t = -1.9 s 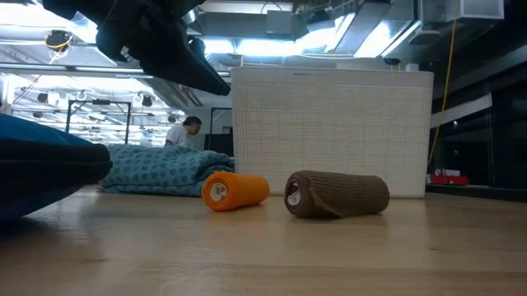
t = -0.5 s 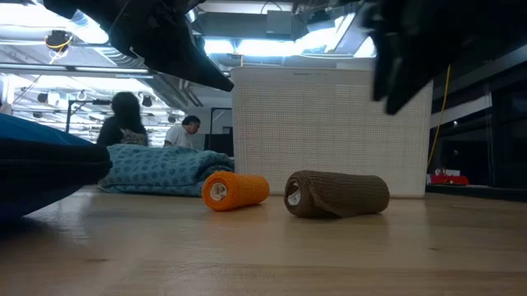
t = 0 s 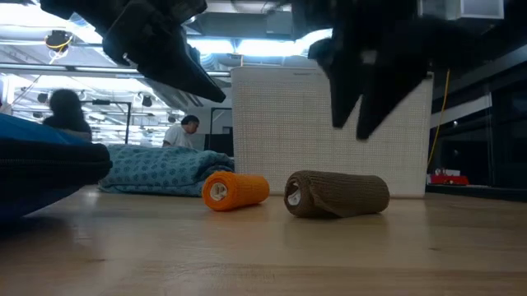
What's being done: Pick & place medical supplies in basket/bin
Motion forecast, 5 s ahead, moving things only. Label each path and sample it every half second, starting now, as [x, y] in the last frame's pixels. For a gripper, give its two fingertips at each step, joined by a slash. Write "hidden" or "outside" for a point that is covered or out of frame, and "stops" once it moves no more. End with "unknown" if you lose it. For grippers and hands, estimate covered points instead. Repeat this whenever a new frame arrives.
brown bandage roll: [337, 194] [321, 192] [313, 177] [345, 106] [413, 27] hidden hidden hidden hidden hidden hidden
robot's left gripper: [223, 96]/[220, 96] [216, 99]/[214, 99] [216, 99]/[213, 100] [230, 83]/[227, 84] [243, 85]/[240, 85] [243, 85]/[239, 84] [241, 82]/[237, 81] [240, 83]/[236, 81] [240, 83]/[236, 81] [238, 87]/[233, 85] outside
robot's right gripper: [348, 136]/[328, 125] [341, 203]/[320, 185] [344, 201]/[337, 195] [361, 111]/[358, 109] [437, 42]/[442, 45] outside outside outside outside outside outside/[520, 28]

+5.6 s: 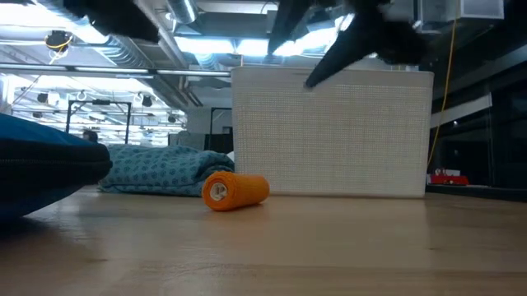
orange bandage roll: [236, 191] [235, 192] [245, 192] [210, 190] [215, 191] [219, 191] [261, 168] [357, 109] [453, 51] hidden hidden
robot's left gripper: [159, 35]/[157, 29] [151, 49]/[149, 44] [151, 49]/[149, 44] [151, 49]/[149, 44] [150, 49]/[148, 44] [150, 49]/[148, 44] [150, 49]/[147, 44] [151, 48]/[148, 44] [160, 38]/[157, 33] [164, 42]/[161, 37] [164, 42]/[161, 37]
robot's right gripper: [264, 58]/[299, 84] [201, 158]/[238, 178] [218, 174]/[256, 190] [238, 170]/[276, 183] [213, 154]/[248, 171] [208, 182]/[244, 197] [209, 184]/[228, 192] [203, 94]/[220, 109] outside/[406, 3] outside outside

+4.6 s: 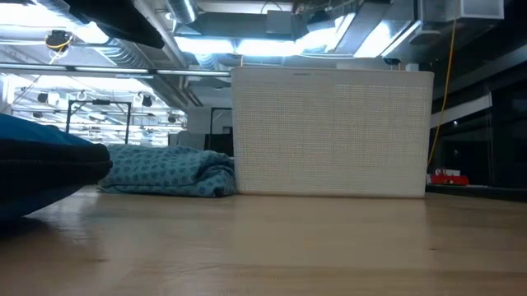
robot's left gripper: [164, 42]/[161, 37] [164, 42]/[161, 37] [163, 42]/[160, 37] [160, 48]/[157, 46] [152, 85]/[134, 106] [133, 130]/[111, 162] [132, 155]/[114, 183] [136, 162]/[120, 191] [134, 164]/[121, 193] [138, 165]/[127, 193] [146, 164]/[136, 192]

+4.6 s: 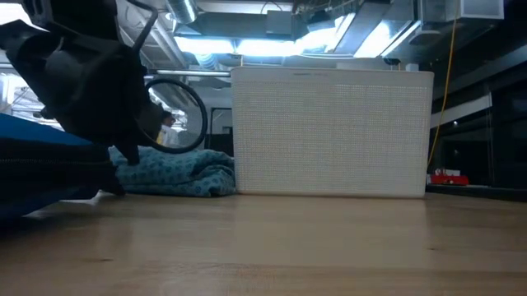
blue patterned cloth: [170, 171] [173, 171] [176, 170] [177, 170] [178, 170] [166, 163] [154, 156] [155, 143] [166, 128] [177, 112] [192, 77]
robot's left gripper: [140, 164]/[129, 193] [147, 164]/[138, 191] [152, 164]/[146, 191] [156, 168]/[151, 191] [149, 183]/[148, 185] [127, 181]/[127, 181] [105, 138]/[105, 138] [117, 107]/[117, 107] [128, 86]/[128, 86] [142, 67]/[142, 67] [160, 8]/[160, 8]

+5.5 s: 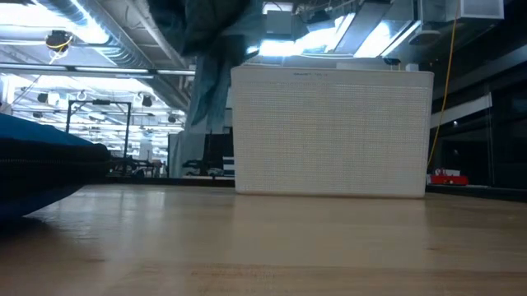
blue patterned cloth: [210, 29] [276, 8] [314, 17] [323, 45] hidden hidden hidden hidden hidden hidden hidden
robot's left gripper: outside outside outside outside [285, 46]/[285, 46] [281, 75]/[281, 75] [283, 63]/[288, 73] outside outside outside outside
robot's right gripper: outside outside outside outside/[459, 19] outside/[443, 24] outside/[441, 22] outside/[437, 20] outside outside outside outside

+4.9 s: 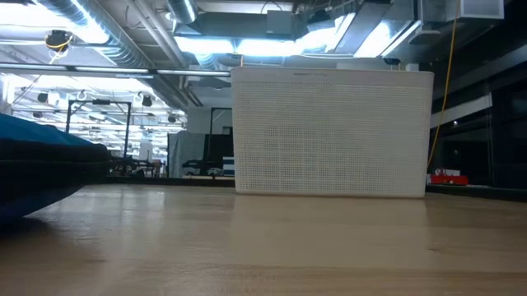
robot's left gripper: outside outside outside outside [50, 33]/outside [50, 30]/outside [51, 29]/outside [76, 54]/[29, 37] [79, 52]/[33, 42] [81, 36]/[37, 32] [81, 33]/[37, 29]

